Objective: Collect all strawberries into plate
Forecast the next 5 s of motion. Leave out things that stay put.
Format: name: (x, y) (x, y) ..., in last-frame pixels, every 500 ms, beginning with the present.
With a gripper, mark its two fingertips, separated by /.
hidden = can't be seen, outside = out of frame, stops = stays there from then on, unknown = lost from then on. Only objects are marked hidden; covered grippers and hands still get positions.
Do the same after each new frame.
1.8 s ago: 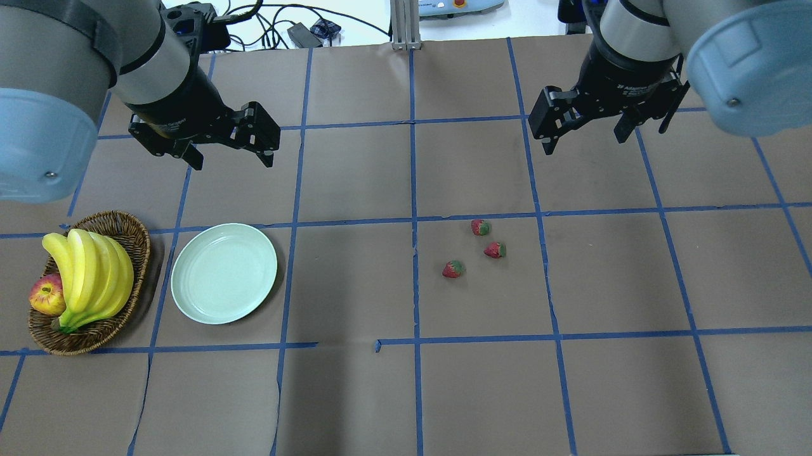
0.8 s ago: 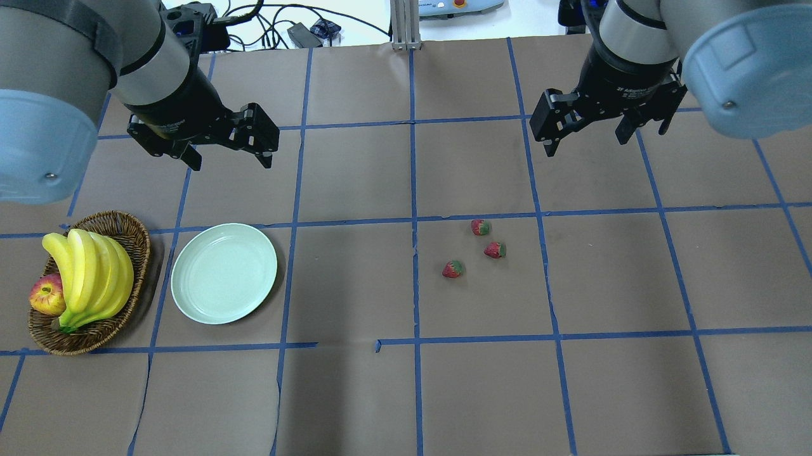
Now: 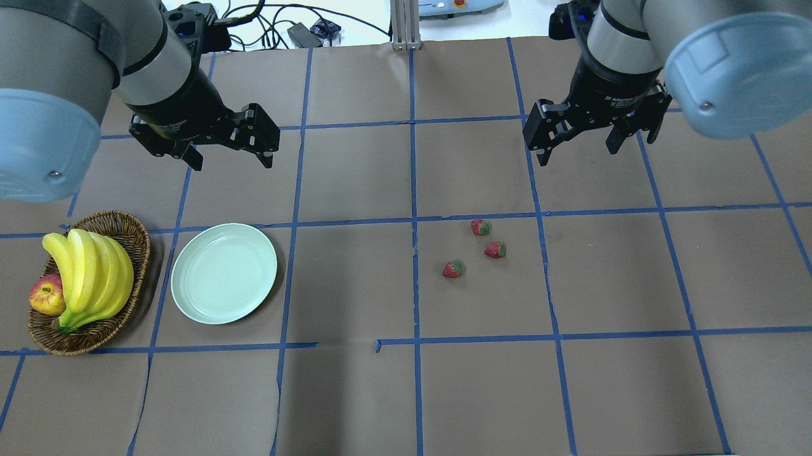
red strawberry: (481, 228) (481, 228) hidden (481, 228) (481, 228) (481, 228) (470, 211) (419, 223) (372, 238) (365, 242) (357, 246)
robot's right gripper: (543, 161)/(607, 150) (527, 200)/(582, 192) (492, 230)/(537, 223) (467, 237)/(505, 223) (461, 234)/(494, 221) (464, 230)/(490, 220) (465, 215)/(479, 210) (406, 210)/(422, 207) (362, 238)/(377, 238) (357, 247)/(397, 243) (389, 249)/(435, 243)

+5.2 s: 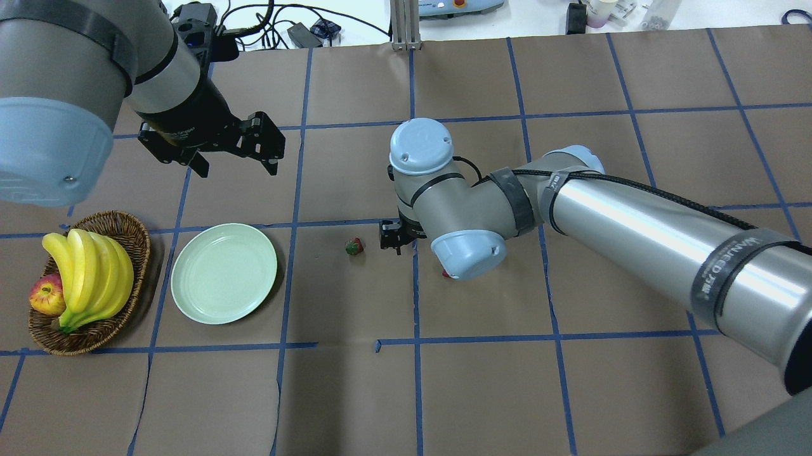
red strawberry: (453, 270) (453, 270) (453, 269) (445, 258) (427, 257) (403, 260) (383, 264) stops
red strawberry: hidden hidden hidden hidden hidden hidden hidden (495, 249) (487, 242) (479, 234) (443, 228)
robot's right gripper: (401, 249)/(447, 243) (429, 270)/(474, 262) (437, 272)/(465, 266) (437, 258)/(453, 255) (386, 249)/(403, 249) (370, 256)/(403, 256) (418, 237)/(464, 235) (463, 238)/(507, 232) (470, 249)/(511, 241) (480, 248)/(496, 245) (434, 226)/(450, 226)

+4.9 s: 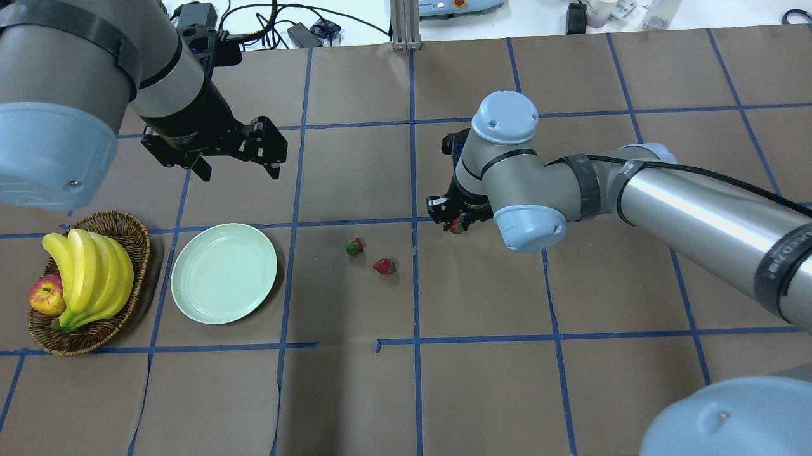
red strawberry: (458, 225) (405, 233) (393, 234) stops
robot's left gripper: (211, 176)/(274, 173) (211, 175)/(274, 172) (210, 175)/(273, 172) (208, 174)/(272, 171) (207, 174)/(271, 171) (208, 175)/(272, 172) (211, 176)/(274, 173) (222, 178)/(283, 174) (283, 200)/(334, 193) (320, 228)/(364, 224) (335, 243)/(371, 241)
robot's right gripper: (449, 226)/(466, 225) (394, 234)/(410, 236) (382, 231)/(414, 233) (411, 215)/(458, 215) (503, 186)/(556, 182) (547, 122)/(611, 116) (557, 115)/(623, 104) (561, 123)/(628, 111) (561, 130)/(628, 119) stops

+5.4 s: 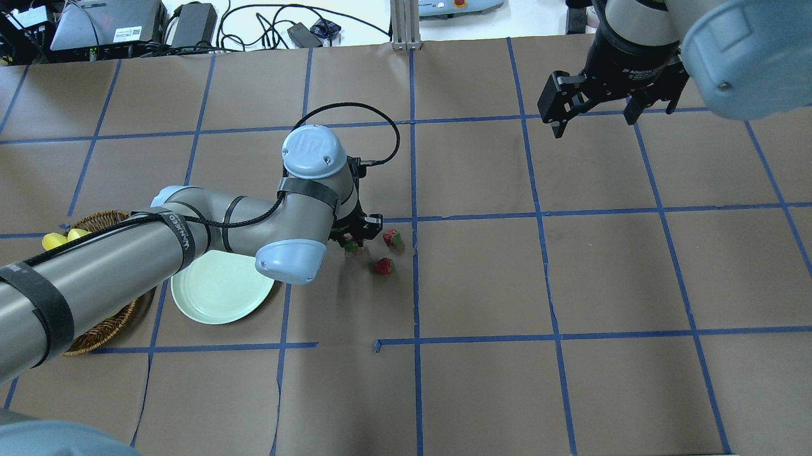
red strawberry: (351, 243) (306, 244) (260, 257) (254, 282) (256, 290) (256, 290) (256, 290) (256, 290) (256, 290) (256, 290) hidden
red strawberry: (384, 266) (384, 266) (384, 266) (384, 266) (384, 266) (384, 266) (374, 262) (349, 253) (278, 260) (250, 267) hidden
robot's left gripper: (343, 243)/(358, 242) (308, 240)/(324, 240) (251, 257)/(268, 260) (242, 264)/(272, 269) (306, 247)/(354, 248) (355, 260)/(399, 257) (370, 267)/(401, 265) (353, 254)/(372, 254) (269, 261)/(288, 264) (238, 268)/(260, 272) (266, 248)/(313, 255)

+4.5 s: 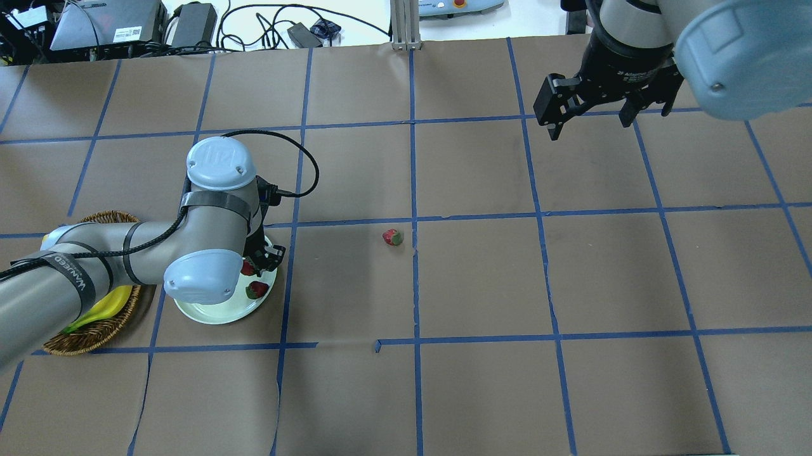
red strawberry: (392, 237) (392, 237) (392, 237) (392, 237) (383, 236) (369, 234) (343, 234) (266, 248) (228, 264) (216, 265) (203, 267)
robot's left gripper: (237, 268)/(259, 272) (262, 250)/(307, 258) (327, 233)/(374, 231) (357, 230)/(397, 222) (373, 236)/(410, 230) (386, 232)/(400, 229) (333, 226)/(348, 226) (255, 248)/(270, 250) (228, 256)/(250, 261) (254, 214)/(306, 220) (251, 166)/(314, 164)

